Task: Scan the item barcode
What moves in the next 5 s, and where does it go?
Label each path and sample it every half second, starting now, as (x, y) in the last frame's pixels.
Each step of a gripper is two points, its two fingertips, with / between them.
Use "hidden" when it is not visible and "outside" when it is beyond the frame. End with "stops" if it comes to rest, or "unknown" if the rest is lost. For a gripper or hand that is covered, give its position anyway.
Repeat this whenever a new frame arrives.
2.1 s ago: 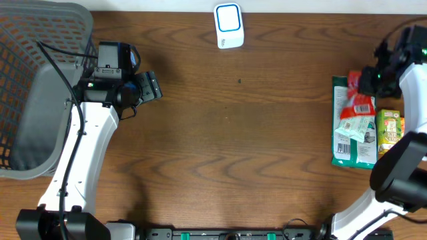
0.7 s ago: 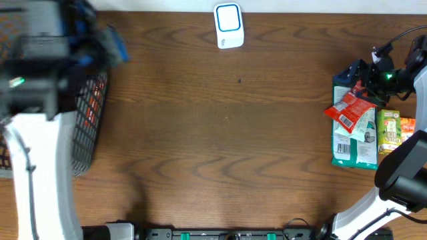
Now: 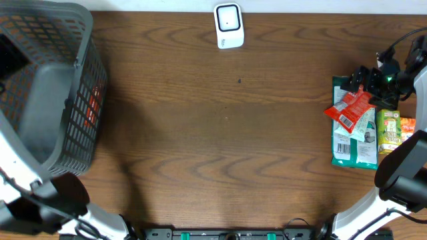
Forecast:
red coffee stick sachet: (93, 105) (93, 105) (93, 105) (93, 105) (93, 105) (94, 104) (95, 104) (89, 105) (81, 106) (78, 107) (69, 101)
robot's left gripper: outside/(15, 56) (38, 96)/(62, 82) (60, 100)/(82, 88) (76, 104)/(98, 94) (74, 102)/(87, 95) (64, 103)/(83, 91) (81, 105)/(101, 96) (74, 102)/(94, 93) (55, 110)/(74, 97) (69, 114)/(83, 104) (78, 109)/(79, 109)

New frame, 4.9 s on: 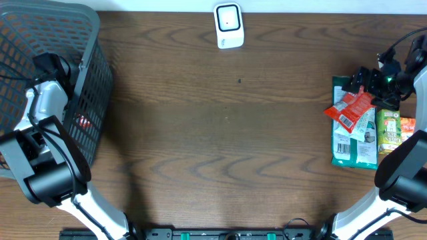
red coffee stick sachet: (76, 107) (41, 75) (95, 55) (179, 65) (203, 70) (213, 74) (218, 76) (218, 76) (217, 74) (223, 78) (251, 111)
robot's left gripper: (77, 110)/(81, 108) (37, 74)/(38, 73) (115, 57)/(116, 56) (193, 69)/(193, 68) (203, 72)/(203, 71) (217, 79)/(217, 79) (219, 80)/(219, 79) (219, 79)/(219, 79) (219, 78)/(219, 77) (208, 76)/(215, 70) (175, 82)/(190, 75)
robot's right gripper: (344, 88)/(370, 102) (344, 88)/(370, 102) (344, 88)/(370, 102) (344, 88)/(370, 102) (343, 76)/(363, 97) (307, 71)/(307, 78) (246, 85)/(244, 79) (230, 68)/(227, 63) (216, 66)/(215, 65) (215, 63)/(215, 63) (251, 101)/(251, 101)

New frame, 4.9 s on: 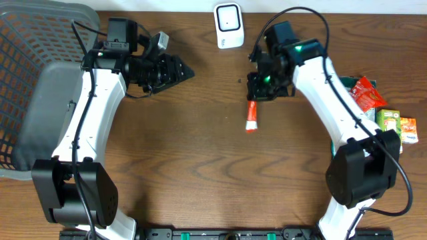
red coffee stick sachet: (252, 108) (246, 125) (245, 125) (250, 123) (253, 121) (253, 121) (253, 121) (253, 124) stops
robot's left gripper: (178, 81)/(193, 74) (169, 83)/(185, 76) (168, 83)/(184, 77) (166, 84)/(183, 77) (165, 84)/(182, 77) (163, 84)/(180, 77) stops
robot's right gripper: (249, 98)/(249, 98) (237, 117)/(262, 113) (244, 109)/(247, 109) (242, 130)/(242, 130) (247, 133)/(247, 133) (258, 105)/(258, 105) (249, 105)/(249, 105) (250, 115)/(250, 115) (251, 102)/(251, 102) (245, 105)/(245, 105) (243, 109)/(243, 109)

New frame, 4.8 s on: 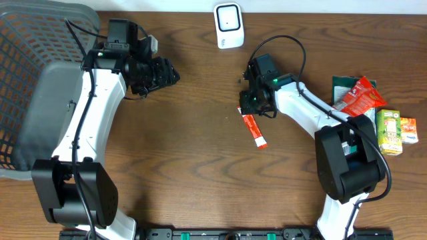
red coffee stick sachet: (252, 126) (252, 126) (252, 126) (252, 126) (252, 126) (248, 114) (238, 95) (230, 81) (227, 77) stops
robot's left gripper: (160, 84)/(178, 77) (160, 84)/(178, 77) (160, 84)/(178, 77) (158, 84)/(177, 77) (157, 89)/(178, 82) (167, 97)/(190, 91) (191, 97)/(210, 90) (218, 85)/(233, 82) (225, 81)/(233, 80) (226, 80)/(233, 79) (228, 79)/(229, 79)
robot's right gripper: (246, 108)/(246, 108) (243, 111)/(243, 111) (243, 105)/(250, 104) (254, 122)/(269, 121) (250, 136)/(257, 135) (249, 136)/(249, 136) (238, 101)/(238, 101) (228, 92)/(228, 92) (225, 88)/(225, 88) (225, 86)/(225, 86) (224, 85)/(227, 87)

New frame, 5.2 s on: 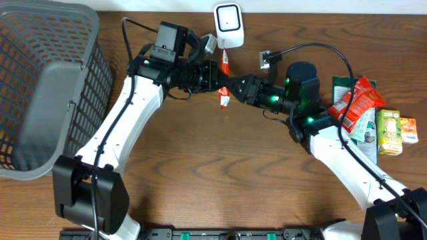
red coffee stick sachet: (224, 78) (201, 84) (192, 32) hidden hidden hidden (218, 35) (248, 61) (318, 105) (324, 124) (322, 127)
robot's left gripper: (227, 82)/(229, 82) (201, 87)/(203, 87) (192, 33)/(193, 33) (201, 13)/(202, 13) (209, 22)/(210, 22) (210, 20)/(211, 21) (208, 32)/(209, 33) (249, 69)/(250, 69) (327, 106)/(329, 108) (319, 112)/(338, 118) (259, 76)/(283, 80)
robot's right gripper: (223, 82)/(230, 85) (259, 106)/(272, 113) (273, 115)/(297, 128) (274, 115)/(298, 128) (274, 115)/(298, 128) (274, 115)/(298, 128) (274, 115)/(298, 128) (315, 98)/(331, 107) (357, 105)/(373, 119) (356, 104)/(374, 119) (325, 105)/(348, 114)

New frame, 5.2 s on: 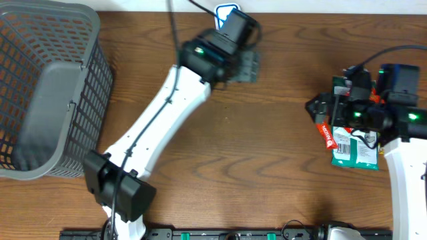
robot's left gripper: (225, 63)/(250, 66) (201, 59)/(230, 60) (201, 59)/(230, 60) (200, 59)/(230, 60) (201, 59)/(230, 60) (200, 59)/(230, 60) (200, 59)/(230, 60) (200, 59)/(230, 60) (200, 59)/(230, 60) (200, 59)/(230, 60) (185, 66)/(216, 71)
robot's right gripper: (307, 105)/(338, 109) (301, 107)/(333, 109) (301, 107)/(333, 109) (315, 98)/(354, 95) (318, 136)/(362, 126) (324, 134)/(371, 124) (325, 130)/(370, 126) (311, 132)/(349, 129) (307, 137)/(343, 136) stops

